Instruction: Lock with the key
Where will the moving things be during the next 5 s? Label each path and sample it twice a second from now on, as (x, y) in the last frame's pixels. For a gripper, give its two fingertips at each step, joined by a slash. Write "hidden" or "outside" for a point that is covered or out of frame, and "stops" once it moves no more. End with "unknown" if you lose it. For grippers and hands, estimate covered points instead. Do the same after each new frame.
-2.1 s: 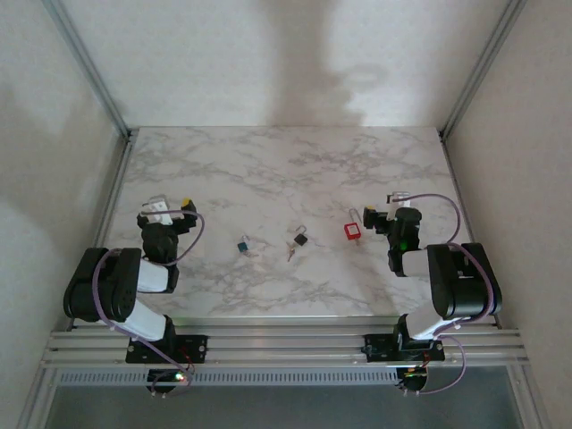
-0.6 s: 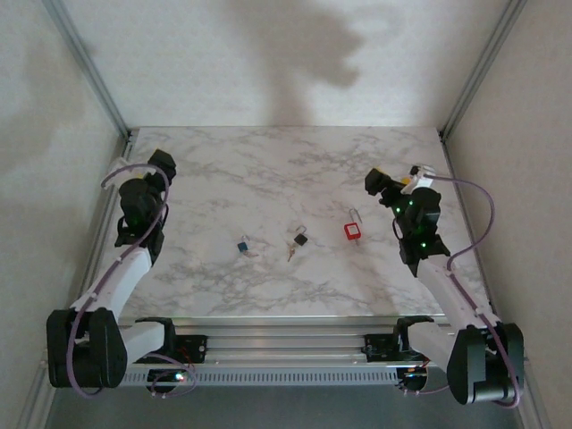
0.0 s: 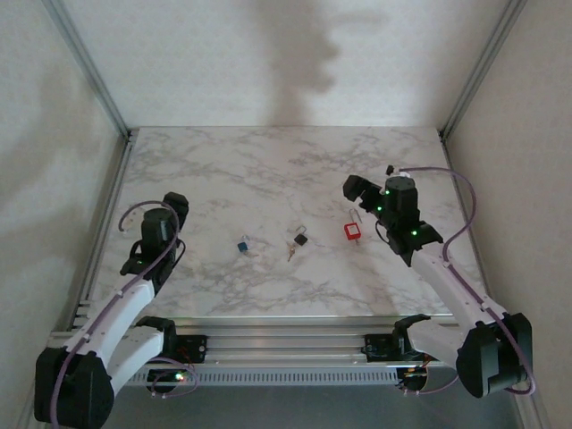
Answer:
robot's left gripper: (163, 225)/(174, 198) (186, 238)/(199, 210) (195, 241)/(211, 213) (209, 237)/(228, 212) (221, 244)/(245, 226) (228, 248)/(251, 235) (229, 249)/(249, 238) (230, 249)/(247, 241) (230, 249)/(245, 243) stops
robot's right gripper: (351, 181)/(377, 193) (332, 199)/(361, 207) (321, 208)/(351, 213) (313, 211)/(342, 214) stops

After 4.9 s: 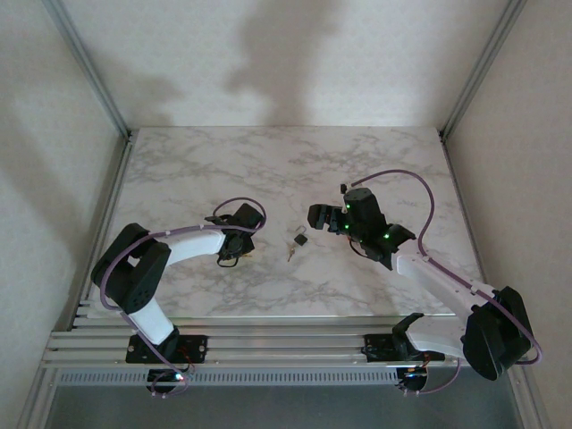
blue padlock with keys: (243, 246) (242, 247) (248, 247) (254, 247) (259, 247) (265, 245) (270, 244) (276, 242) stops
robot's left gripper: (231, 250)/(242, 246) (233, 249)/(240, 247) (233, 248)/(239, 247) (249, 247)/(254, 246) (255, 245)/(260, 244) (268, 243)/(273, 242) (273, 243)/(277, 242) stops
robot's right gripper: (313, 211)/(342, 215) (314, 211)/(342, 215) (314, 212)/(343, 216) (303, 220)/(330, 223) (296, 224)/(317, 231) (288, 223)/(303, 231) (285, 225)/(295, 232) (281, 229)/(288, 234) (281, 232)/(285, 235) stops

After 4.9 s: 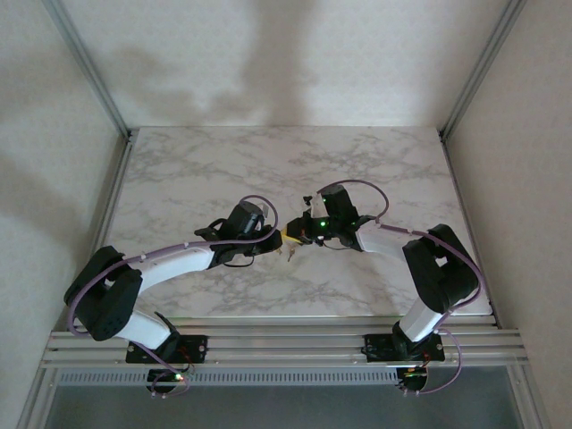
robot's right gripper: (283, 235)/(283, 235) (282, 233)/(282, 233) (282, 232)/(282, 232) (280, 230)/(280, 230) (278, 231)/(278, 231) (277, 233)/(277, 233) (273, 231)/(273, 231) (272, 232)/(272, 232) (271, 233)/(271, 233) (271, 233)/(275, 236) (273, 232)/(277, 234)

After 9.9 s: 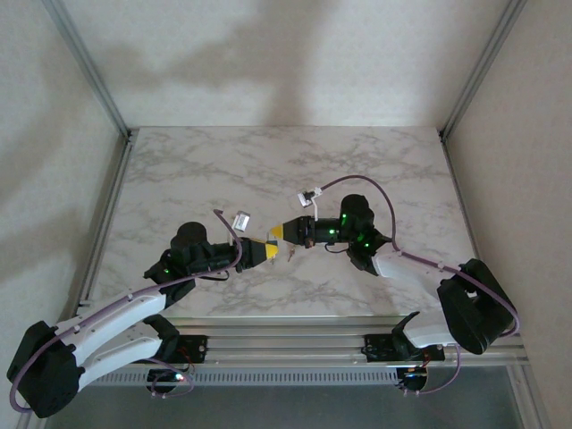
blue padlock with keys: (272, 244) (273, 244) (272, 244) (272, 244) (271, 243) (269, 242) (268, 241) (266, 240) (255, 222) (254, 213) (267, 226)
robot's left gripper: (275, 248)/(275, 248) (275, 248)/(275, 248) (275, 248)/(275, 248) (275, 248)/(275, 248) (273, 246)/(273, 246) (271, 244)/(271, 244) (270, 242)/(270, 242) (268, 242)/(268, 242) (260, 230)/(260, 230) (254, 213)/(254, 213) (270, 222)/(270, 222)
robot's right gripper: (273, 231)/(273, 231) (274, 231)/(274, 231) (275, 232)/(275, 232) (276, 232)/(276, 232) (274, 230)/(274, 230) (273, 230)/(273, 230) (271, 229)/(271, 229) (270, 230)/(270, 230) (270, 240)/(270, 240) (279, 251)/(279, 251) (290, 235)/(300, 228)

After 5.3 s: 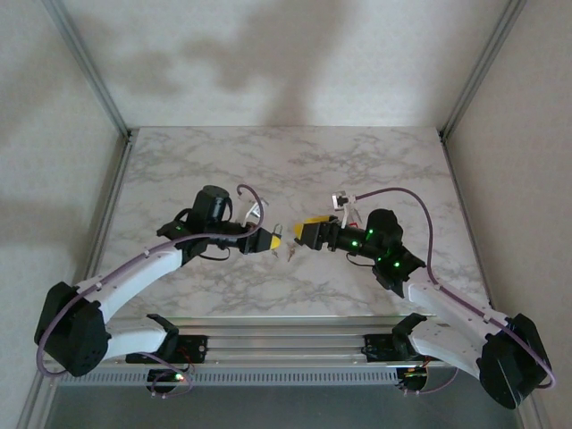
blue padlock with keys: (276, 236) (280, 243) (283, 250) (284, 251) (283, 251) (282, 250) (279, 251) (274, 250) (271, 245) (271, 228) (273, 226)
robot's left gripper: (277, 241)/(277, 241) (285, 257)/(285, 257) (285, 255)/(285, 255) (285, 255)/(285, 255) (284, 255)/(284, 255) (282, 255)/(282, 255) (282, 255)/(282, 255) (275, 252)/(275, 252) (273, 251)/(273, 251) (273, 233)/(273, 233) (273, 225)/(273, 225)
robot's right gripper: (295, 227)/(305, 223) (290, 235)/(295, 230) (288, 239)/(289, 237) (288, 240)/(289, 239) (288, 239)/(288, 239) (286, 240)/(286, 240) (285, 240)/(285, 240) (277, 242)/(277, 242) (275, 241)/(275, 241) (287, 239)/(292, 235) (288, 240)/(291, 237)

